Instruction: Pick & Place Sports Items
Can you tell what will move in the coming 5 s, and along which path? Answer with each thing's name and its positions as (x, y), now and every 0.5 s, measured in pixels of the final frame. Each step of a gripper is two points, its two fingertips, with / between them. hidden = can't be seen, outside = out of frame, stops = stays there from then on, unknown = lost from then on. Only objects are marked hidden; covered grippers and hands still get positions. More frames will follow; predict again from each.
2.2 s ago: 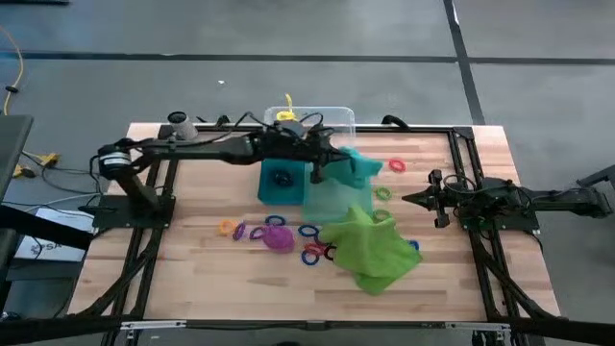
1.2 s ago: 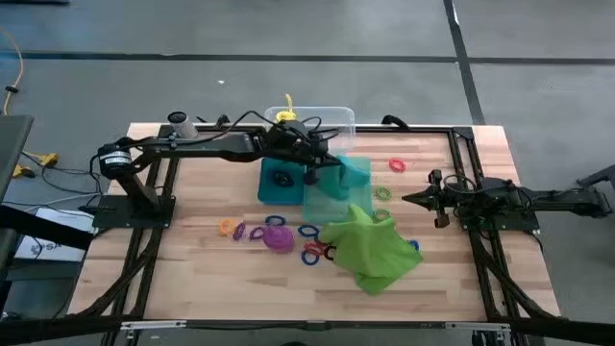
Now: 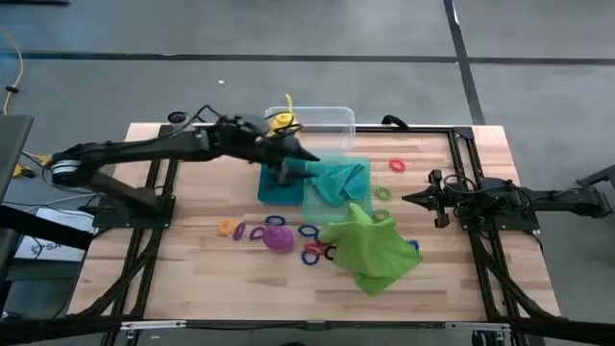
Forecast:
left gripper: (321, 160)/(320, 175) (292, 178)/(288, 194) (275, 184)/(272, 201) (258, 189)/(255, 206) (241, 195)/(238, 211) stops
right gripper: (402, 197)/(402, 199) (402, 197)/(402, 199) (402, 197)/(402, 199) (402, 197)/(402, 199) (402, 197)/(402, 199) (402, 197)/(402, 199) (402, 197)/(402, 199) (400, 198)/(401, 202) (399, 198)/(399, 206) (395, 202)/(395, 211) (387, 210)/(387, 217)

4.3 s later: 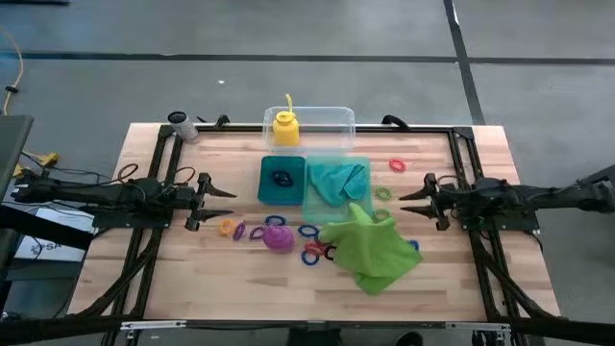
green cloth: (370, 249) (370, 248) (369, 248) (367, 244) (363, 236) (368, 232) (370, 224) (370, 211) (349, 192) (328, 172) (307, 153)
right gripper: (398, 199)/(399, 209) (390, 207)/(390, 215) (382, 215)/(382, 221) (377, 220)/(377, 224) (385, 215)/(385, 219) (388, 210)/(387, 215) (391, 204)/(390, 209) (401, 185)/(399, 192) (370, 164)/(369, 169) (339, 142)/(339, 146) (307, 120)/(308, 123)

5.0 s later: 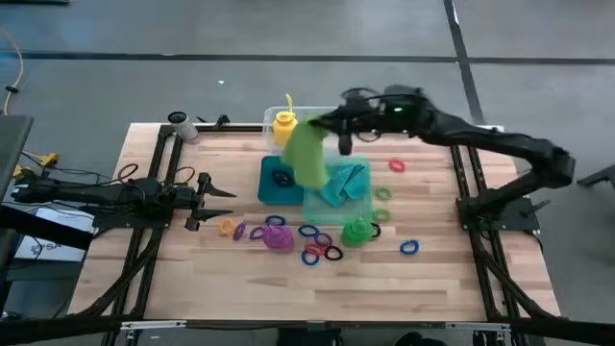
green cloth: (307, 153) (320, 165) (333, 177) (342, 187) (340, 190) (338, 190) (337, 190) stops
right gripper: (307, 120)/(308, 123) (321, 136)/(322, 139) (334, 151)/(335, 155) (343, 166)/(344, 169) (337, 176)/(338, 179) (336, 178)/(337, 182) (338, 174)/(336, 185) (353, 166)/(352, 180) (378, 161)/(375, 173) (382, 173)/(381, 185) (382, 185)/(381, 196)

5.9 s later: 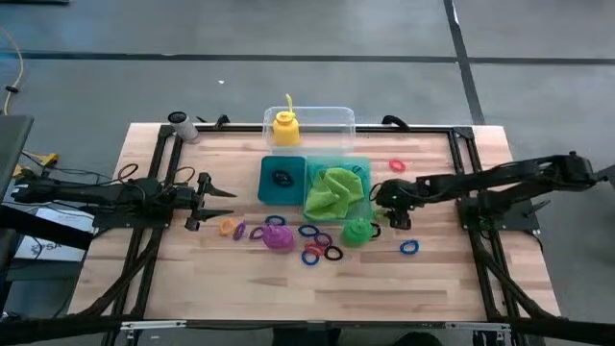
green hair tie: (381, 215) (384, 208) (386, 200) (382, 191) (349, 174) (316, 158) (291, 164) (285, 171) (284, 177) (280, 183) (275, 189)
right gripper: (381, 207)/(381, 215) (383, 200)/(383, 207) (384, 194)/(385, 198) (379, 185)/(380, 188) (348, 168)/(349, 171) (317, 152)/(317, 155) (291, 157)/(291, 160) (285, 165)/(285, 168) (285, 163)/(284, 170) (303, 161)/(300, 168) (324, 160)/(320, 166)

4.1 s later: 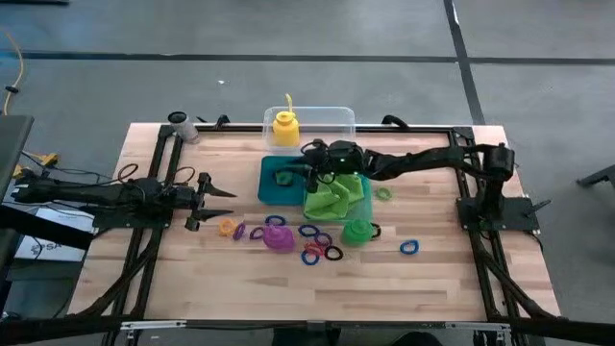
green hair tie: (283, 178) (279, 184) (275, 190) stops
right gripper: (285, 162)/(283, 170) (307, 161)/(304, 168) (328, 159)/(324, 166) (352, 164)/(346, 169) (373, 180)/(367, 185) (382, 189)/(377, 194) (384, 190)/(379, 196) (385, 191)/(380, 198) (385, 191)/(381, 199) (382, 194)/(381, 197) (379, 189)/(378, 192)

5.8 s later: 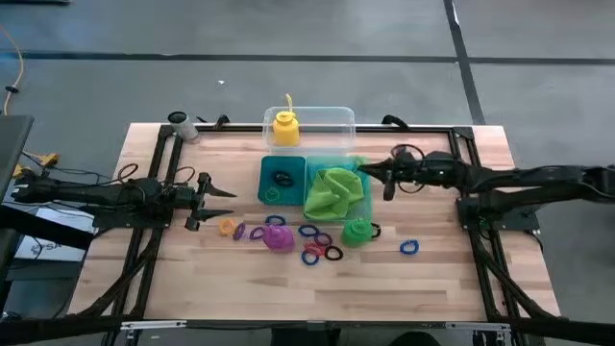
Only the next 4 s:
green hair tie: (360, 163) (334, 165) (297, 161) (286, 161) (286, 165) (288, 178) (290, 194) stops
right gripper: (357, 166)/(357, 169) (332, 168)/(332, 171) (293, 164)/(293, 167) (285, 165)/(285, 168) (286, 168)/(286, 170) (288, 168)/(286, 175) (288, 168)/(286, 180) (288, 165)/(286, 179) (296, 163)/(291, 176)

